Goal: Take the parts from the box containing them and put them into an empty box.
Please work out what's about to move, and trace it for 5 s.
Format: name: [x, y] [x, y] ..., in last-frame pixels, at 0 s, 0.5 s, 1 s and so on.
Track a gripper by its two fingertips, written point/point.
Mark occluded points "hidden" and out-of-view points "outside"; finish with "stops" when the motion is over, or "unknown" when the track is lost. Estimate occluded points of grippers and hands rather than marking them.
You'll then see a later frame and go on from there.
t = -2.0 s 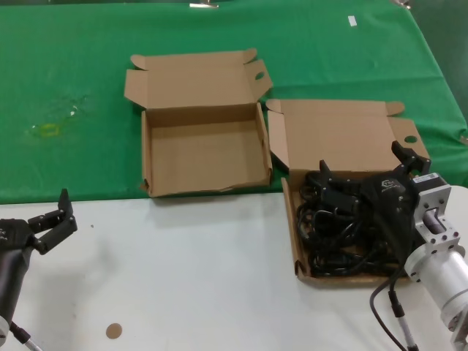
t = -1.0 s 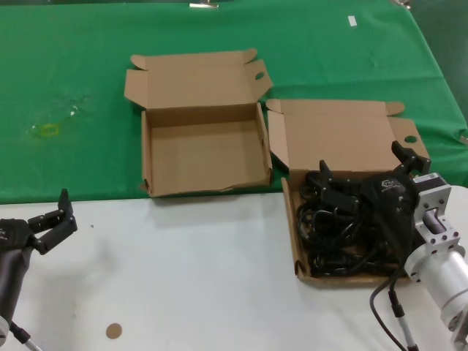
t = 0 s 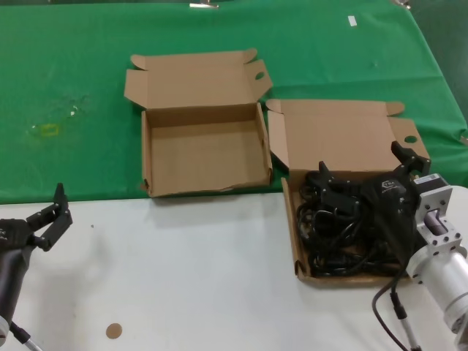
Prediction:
bundled black power cord: [347, 221] [347, 221] [347, 221] [347, 221] [347, 221] [347, 221] [347, 219] [349, 213] [319, 147] [247, 122] [215, 115]
robot's left gripper: outside/[62, 188] [2, 187]/[51, 184] [19, 183]/[37, 182] [25, 182]/[32, 181] stops
robot's right gripper: [325, 166]/[395, 147] [327, 177]/[389, 136] [349, 218]/[368, 145] [393, 249]/[371, 176] [391, 244]/[364, 179] [375, 240]/[354, 189] [365, 230]/[353, 199] [359, 215]/[354, 202] [322, 153]/[318, 142] [250, 126]/[247, 116] [207, 117]/[204, 107]

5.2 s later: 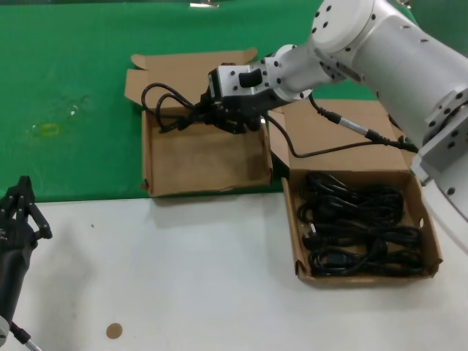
bundled black power cord: [203, 113] [202, 112] [201, 118] [197, 137] stops
robot's left gripper: [26, 182]/[31, 181] [26, 182]/[31, 181] [26, 182]/[31, 181] [26, 182]/[31, 181] [25, 182]/[31, 181] [20, 183]/[36, 182] [9, 185]/[46, 183] outside/[60, 187] outside/[65, 190] stops
robot's right gripper: [204, 117]/[202, 107] [209, 116]/[207, 106] [204, 115]/[201, 100] [201, 115]/[195, 85] [203, 126]/[191, 70] [168, 166]/[169, 100] [151, 184]/[174, 120] [175, 179]/[218, 128] [237, 172]/[295, 138] [316, 168]/[384, 150] [322, 168]/[390, 151]

